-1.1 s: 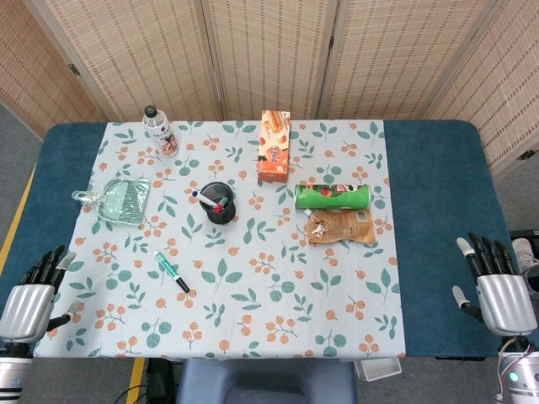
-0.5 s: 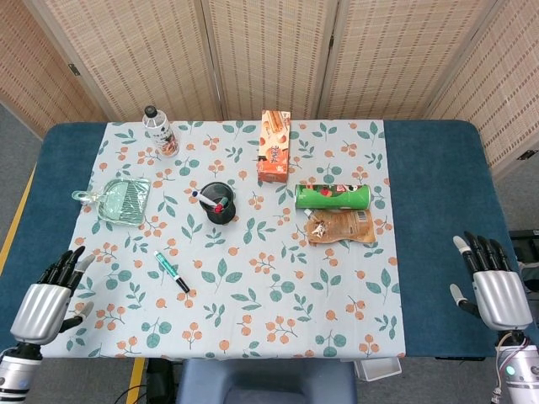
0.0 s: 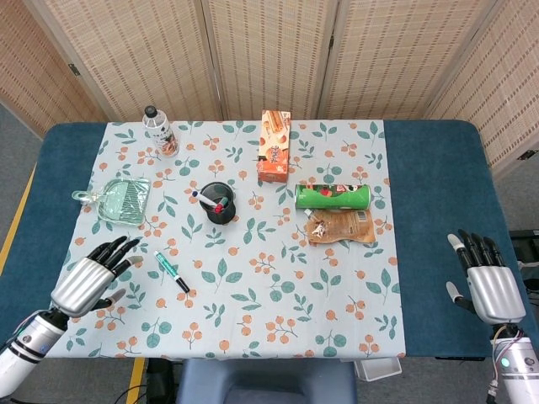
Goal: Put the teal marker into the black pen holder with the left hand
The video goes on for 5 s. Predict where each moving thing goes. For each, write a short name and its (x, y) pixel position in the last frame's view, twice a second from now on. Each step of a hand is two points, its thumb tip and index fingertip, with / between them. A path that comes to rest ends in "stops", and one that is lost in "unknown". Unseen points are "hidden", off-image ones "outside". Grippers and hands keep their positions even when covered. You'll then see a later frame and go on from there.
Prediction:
teal marker with black cap: (172, 272) (172, 272) (172, 272) (172, 272) (172, 272) (172, 272) (174, 273) (176, 273) (169, 260) (150, 229) (174, 190)
left robot hand: (124, 290)/(141, 258) (154, 290)/(177, 267) (169, 288)/(190, 269) (174, 281)/(197, 264) (171, 283)/(192, 268) (171, 285)/(190, 270) (175, 284)/(191, 271) (177, 283)/(193, 272) (170, 269)/(183, 259) (148, 237)/(155, 230) (175, 196)/(173, 188)

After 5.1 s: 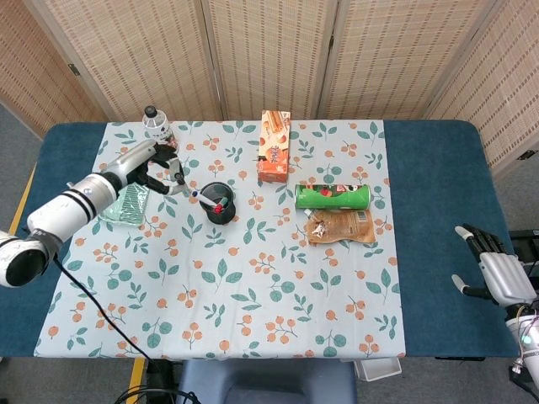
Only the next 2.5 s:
teal marker with black cap: (181, 182) (205, 181) (211, 185) (224, 191) stops
left robot hand: (183, 187)/(179, 179) (207, 181)/(201, 175) (210, 184)/(206, 174) (207, 193)/(211, 163) (157, 199)/(154, 146) (68, 266)/(60, 215)
right robot hand: (454, 275)/(456, 227) (463, 273)/(468, 225) (469, 273)/(476, 224) (471, 275)/(480, 225) (470, 277)/(478, 227) (451, 280)/(453, 231)

